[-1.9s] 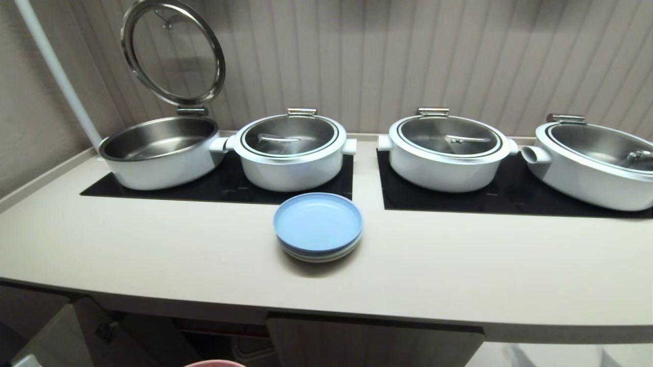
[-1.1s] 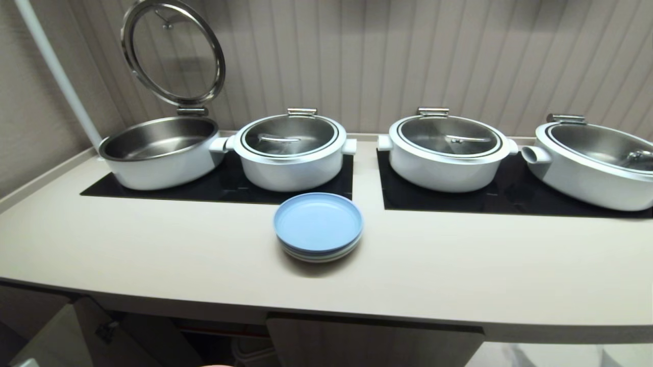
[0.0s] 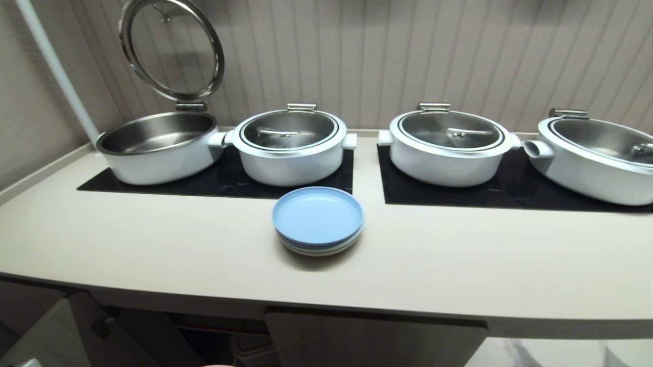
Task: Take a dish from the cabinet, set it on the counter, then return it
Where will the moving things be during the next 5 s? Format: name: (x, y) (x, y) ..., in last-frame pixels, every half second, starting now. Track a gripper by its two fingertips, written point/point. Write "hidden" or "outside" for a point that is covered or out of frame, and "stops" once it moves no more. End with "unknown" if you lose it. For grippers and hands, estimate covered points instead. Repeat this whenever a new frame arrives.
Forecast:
pink plate: (217, 366) (217, 366) (217, 366) (217, 366) (217, 366) (217, 366) (217, 366) (217, 366) (211, 364) (203, 362) (195, 359)

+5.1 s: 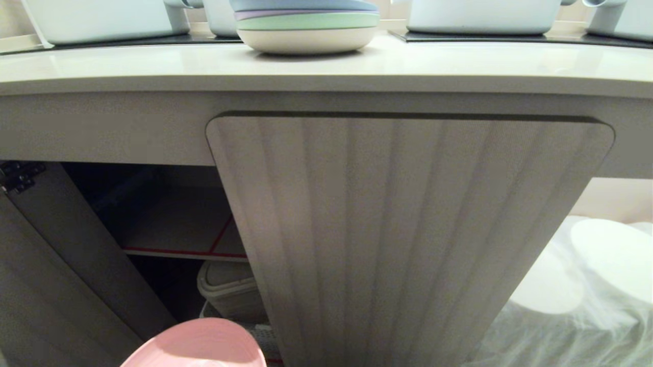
pink plate: (194, 359) (182, 354) (171, 350) (160, 345) (147, 334) (134, 322) (137, 308) (150, 294) (164, 280) (177, 270) (187, 267)
robot's left gripper: outside outside outside outside outside outside outside (76, 347)/(79, 343) (98, 327)/(101, 324) (118, 309)/(120, 306) (130, 304)/(132, 302)

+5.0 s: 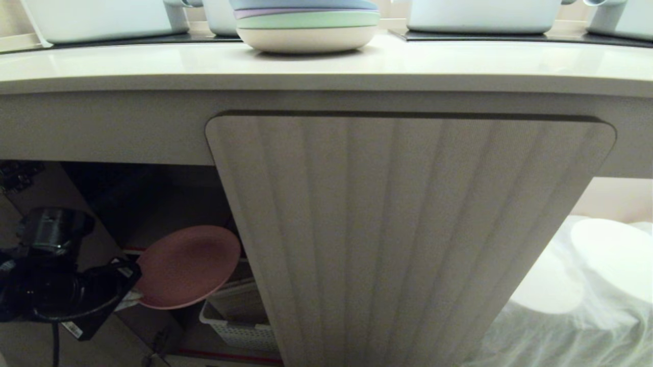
pink plate: (187, 267) (194, 255) (201, 243) (208, 232) (210, 233) (211, 231) (212, 222) (213, 221) (214, 222) (216, 220) (217, 217)
robot's left gripper: (130, 304)/(132, 302) (138, 289)/(140, 287) (151, 276)/(153, 273) (170, 261)/(171, 259) (170, 263)/(172, 261) (173, 259)/(175, 257) (176, 249)/(178, 246) (180, 248)/(181, 246) (183, 248)/(184, 246) (186, 246)/(188, 244) (189, 242)/(190, 240)

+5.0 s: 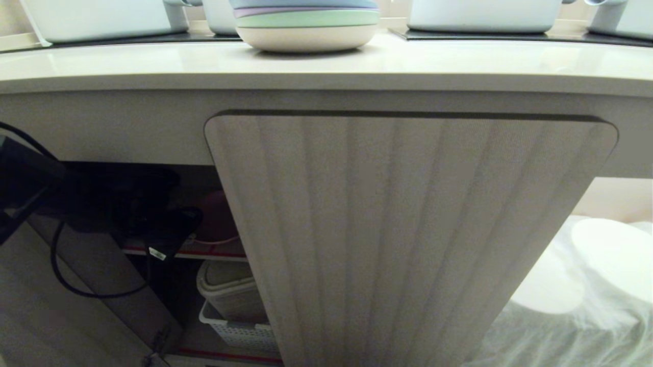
robot's left gripper: (189, 242)/(190, 240) (191, 238)/(192, 236) (193, 238)/(194, 236) (193, 240)/(194, 239) (195, 236)/(197, 234) (196, 238)/(197, 236) (196, 239)/(197, 237) (190, 245)/(202, 229) (184, 249)/(203, 220) (180, 254)/(203, 219) (175, 260)/(201, 223)

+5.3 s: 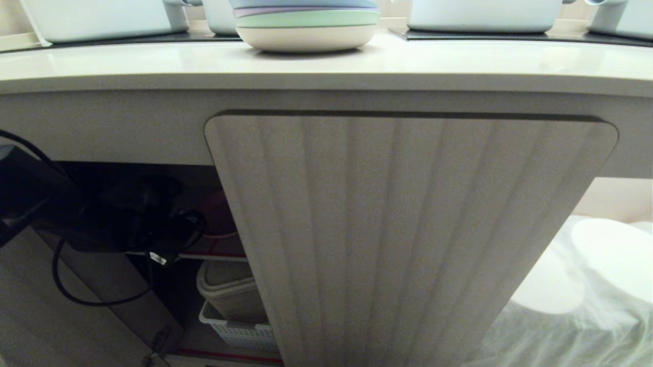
robot's left gripper: (173, 260)/(200, 223) (166, 254)/(199, 219) (155, 249)/(198, 224) (161, 226)/(186, 218) (174, 232)/(175, 232) (169, 248)/(170, 248) (165, 271)/(167, 271) (156, 263)/(158, 263) (156, 256)/(158, 256) (150, 257)/(151, 257) (128, 266)/(130, 266)

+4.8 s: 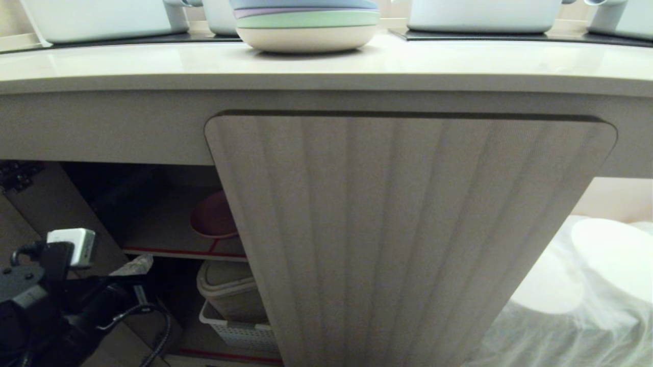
robot's left gripper: (138, 263)/(140, 263) (108, 279)/(111, 279) (72, 315)/(74, 315) (52, 356)/(54, 356) outside outside outside outside stops

